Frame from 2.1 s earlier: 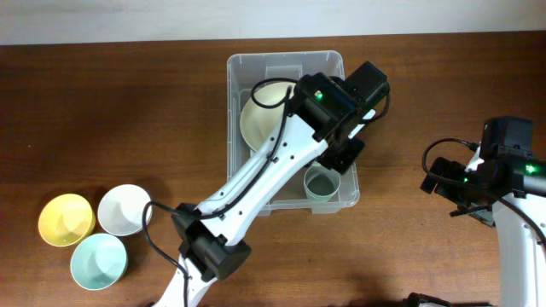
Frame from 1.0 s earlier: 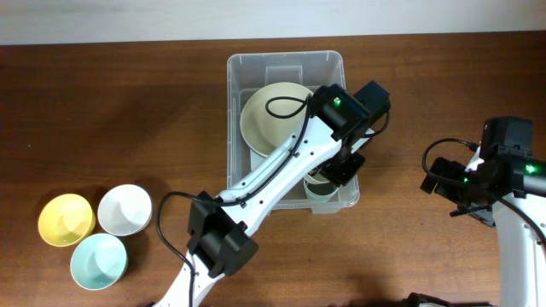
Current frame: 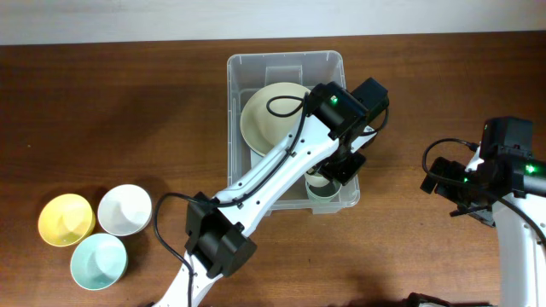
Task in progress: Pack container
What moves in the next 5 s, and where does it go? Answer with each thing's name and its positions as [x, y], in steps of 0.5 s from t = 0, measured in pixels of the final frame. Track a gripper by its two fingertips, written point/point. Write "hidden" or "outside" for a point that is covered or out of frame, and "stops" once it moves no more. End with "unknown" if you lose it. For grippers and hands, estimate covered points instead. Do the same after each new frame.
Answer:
clear plastic bin: [291, 133] [293, 135] [293, 135] [293, 135] [293, 135] [293, 135] [285, 135] [268, 135] [267, 135] stops
cream cup: [319, 173] [320, 177] [330, 185] [329, 184] [328, 183] [328, 183] [319, 186] [299, 188] stops
large cream bowl: [282, 121] [283, 123] [283, 123] [283, 123] [283, 123] [283, 123] [280, 123] [268, 123] [265, 123] [263, 123] [258, 124]
robot's left gripper: [334, 178]/[335, 178] [336, 181]/[336, 182] [347, 190]/[347, 190] [340, 185]/[348, 191] [258, 114]/[266, 118] [108, 91]/[120, 87] [99, 120]/[111, 115] stops
robot's right gripper: [427, 184]/[470, 208] [427, 184]/[470, 208] [427, 184]/[470, 208] [427, 184]/[470, 208] [428, 182]/[471, 206] [400, 157]/[441, 170] [345, 128]/[381, 128] [332, 115]/[368, 111] [331, 100]/[367, 95] [325, 93]/[359, 85] [329, 96]/[363, 88]

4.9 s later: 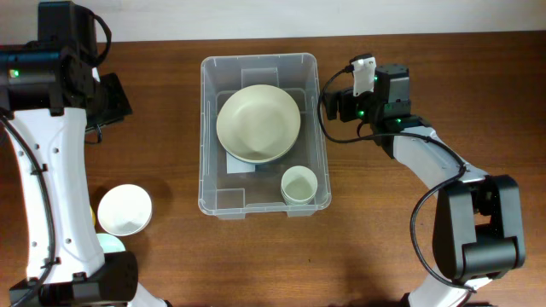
small white bowl: [125, 210] [125, 210] [125, 210] [125, 210] [125, 210] [121, 191] [167, 170] [216, 158] [229, 177] [234, 184] [235, 183]
robot's left gripper: [99, 120]/[112, 115] [86, 125]/[124, 113] [83, 211]/[135, 189] [109, 201]/[148, 179] [137, 203]/[155, 193] [144, 192]/[144, 192] [190, 123]/[191, 123] [253, 161]/[253, 161] [245, 181]/[263, 185] [220, 141]/[241, 142] [51, 181]/[63, 161]
robot's right gripper: [323, 94]/[356, 85] [391, 131]/[433, 133] [399, 175]/[443, 187] stops

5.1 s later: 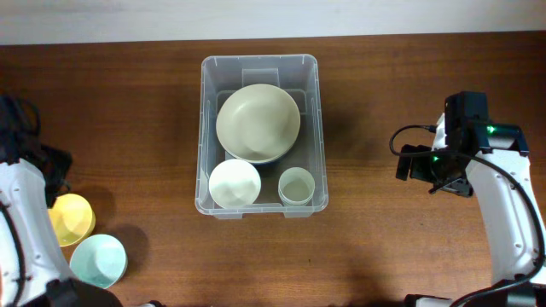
small yellow bowl: [67, 220] [67, 220] [73, 227] [78, 212] [124, 160] [226, 164] [234, 178] [235, 183] stops
small teal bowl: [99, 261] [99, 261] [121, 277] [130, 281] [130, 281] [130, 281] [130, 281] [130, 281] [130, 281] [130, 281] [130, 244]
robot's left gripper: [48, 197]/[58, 174] [75, 215]/[85, 196] [88, 209]/[88, 209] [87, 194]/[87, 194] [155, 131]/[155, 131] [257, 164]/[257, 164] [247, 172]/[267, 175] [105, 181]/[127, 158] [110, 250]/[124, 209] [136, 271]/[146, 238] [142, 250]/[142, 250]

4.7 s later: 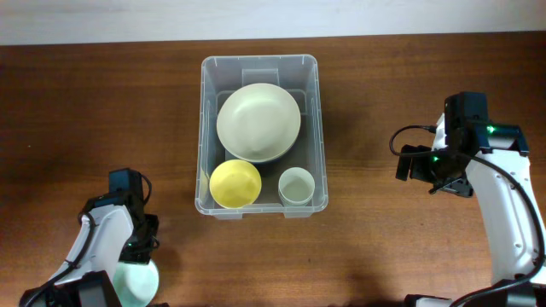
small teal bowl: [130, 281] [131, 219] [140, 169] [184, 171] [228, 172] [229, 176] [230, 180] stops
robot's left gripper: [140, 263]/[146, 242] [135, 226]/[135, 226] [174, 131]/[174, 131] [239, 161]/[239, 161] [250, 178]/[250, 178] [242, 175]/[254, 179] [164, 122]/[181, 120] [144, 124]/[161, 119] stops
robot's right gripper: [400, 173]/[443, 186] [400, 173]/[443, 186] [400, 173]/[443, 186] [400, 173]/[443, 186] [400, 173]/[443, 186] [400, 173]/[443, 185] [396, 125]/[438, 135] [350, 94]/[352, 93] [326, 90]/[326, 90] [315, 87]/[315, 87] [315, 86]/[322, 84]

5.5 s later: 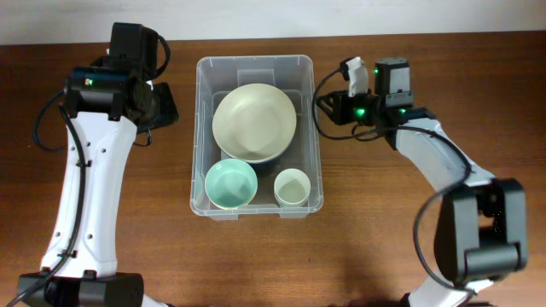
cream cup: [292, 187] [292, 187] [292, 187] [292, 187] [292, 187] [291, 187] [290, 188] [300, 186] stops
robot's right gripper: [319, 102]/[325, 101] [336, 155]/[346, 154] [335, 163]/[346, 161] [326, 162]/[337, 158] [320, 168]/[331, 164] [319, 168]/[330, 163] [313, 171]/[324, 166] [322, 169]/[334, 164] [322, 161]/[335, 156] [306, 86]/[328, 76] [313, 88]/[338, 78]

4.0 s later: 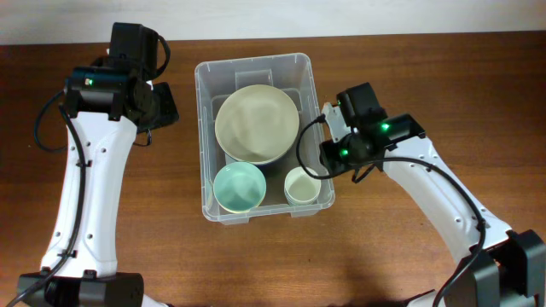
robot's left gripper: [144, 120]/[161, 115] [144, 120]/[161, 115] [144, 120]/[161, 115] [144, 120]/[161, 115] [128, 125]/[176, 110] [117, 121]/[172, 110] [113, 205]/[166, 193] [115, 222]/[167, 209] stops
robot's right gripper: [322, 161]/[335, 156] [306, 86]/[328, 76] [313, 88]/[338, 78] [316, 90]/[343, 79] [348, 102]/[391, 89] [394, 119]/[448, 118] [402, 199]/[452, 202] [402, 199]/[452, 202] [394, 213]/[441, 215] [394, 184]/[443, 182] [382, 189]/[428, 185]

